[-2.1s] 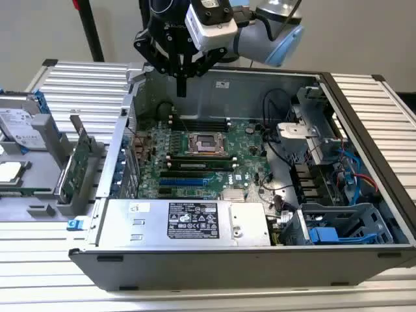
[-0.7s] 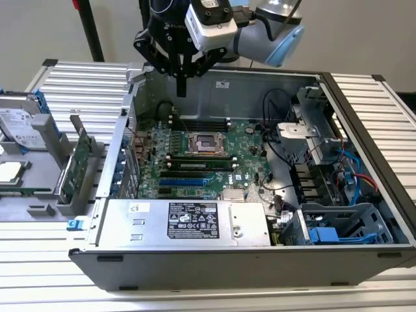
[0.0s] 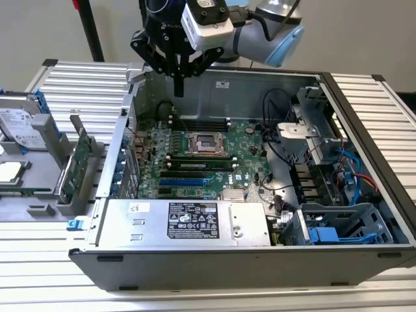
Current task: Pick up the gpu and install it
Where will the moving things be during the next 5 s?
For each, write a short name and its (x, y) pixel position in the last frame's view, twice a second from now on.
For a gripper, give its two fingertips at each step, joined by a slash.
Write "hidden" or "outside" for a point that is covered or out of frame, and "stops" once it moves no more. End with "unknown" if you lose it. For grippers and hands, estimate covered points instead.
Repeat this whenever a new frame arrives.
black robot gripper: (177, 96)/(181, 96) (174, 96)/(178, 96) (170, 96)/(174, 96) (165, 96)/(170, 96) (162, 96)/(167, 96) (159, 95)/(164, 95) (155, 95)/(161, 95) (152, 95)/(157, 95) (149, 95)/(154, 95) (146, 95)/(151, 95) (142, 95)/(148, 95)

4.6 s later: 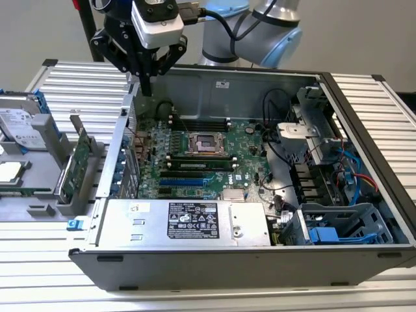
black robot gripper: (145, 95)/(150, 95) (142, 94)/(147, 95) (139, 94)/(144, 95) (136, 94)/(141, 94) (133, 94)/(138, 94) (129, 94)/(134, 94) (126, 94)/(131, 94) (122, 94)/(127, 94) (118, 94)/(123, 94) (114, 94)/(119, 94) (111, 94)/(116, 94)

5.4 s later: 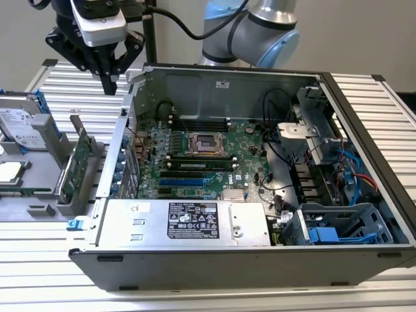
black robot gripper: (108, 94)/(112, 94) (104, 94)/(109, 94) (100, 93)/(105, 94) (96, 93)/(101, 94) (92, 93)/(97, 93) (88, 93)/(92, 93) (83, 93)/(87, 93) (78, 92)/(82, 93) (73, 92)/(78, 93) (68, 92)/(73, 92) (63, 92)/(69, 92)

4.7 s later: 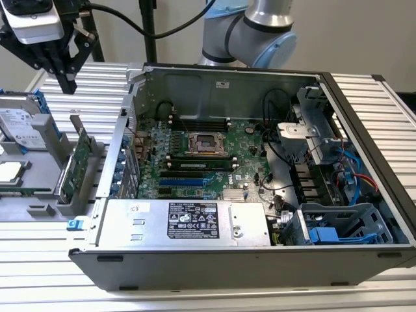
black robot gripper: (66, 92)/(72, 92) (61, 92)/(67, 92) (57, 92)/(62, 92) (52, 92)/(57, 92) (47, 92)/(52, 92) (42, 92)/(47, 92) (41, 92)/(46, 92) (40, 92)/(45, 92) (39, 93)/(44, 93) (38, 95)/(43, 95) (37, 97)/(42, 97)

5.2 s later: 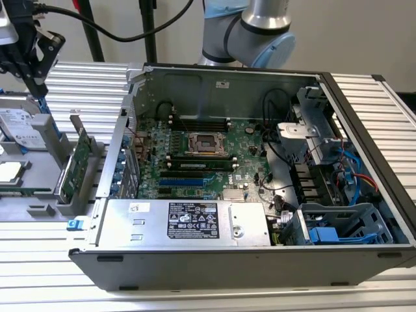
black robot gripper: (36, 97)/(42, 97) (35, 99)/(41, 99) (34, 101)/(39, 101) (33, 103)/(38, 103) (31, 105)/(37, 105) (30, 107)/(35, 107) (28, 109)/(34, 109) (27, 111)/(32, 111) (25, 114)/(31, 114) (23, 116)/(29, 116) (22, 118)/(27, 118)

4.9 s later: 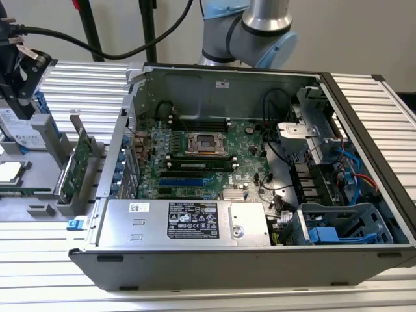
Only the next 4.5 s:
black robot gripper: (22, 118)/(27, 118) (22, 118)/(27, 118) (20, 118)/(28, 118) (17, 118)/(31, 118) (14, 117)/(34, 118) (11, 117)/(36, 118) (11, 118)/(37, 119) (12, 119)/(38, 120) stops

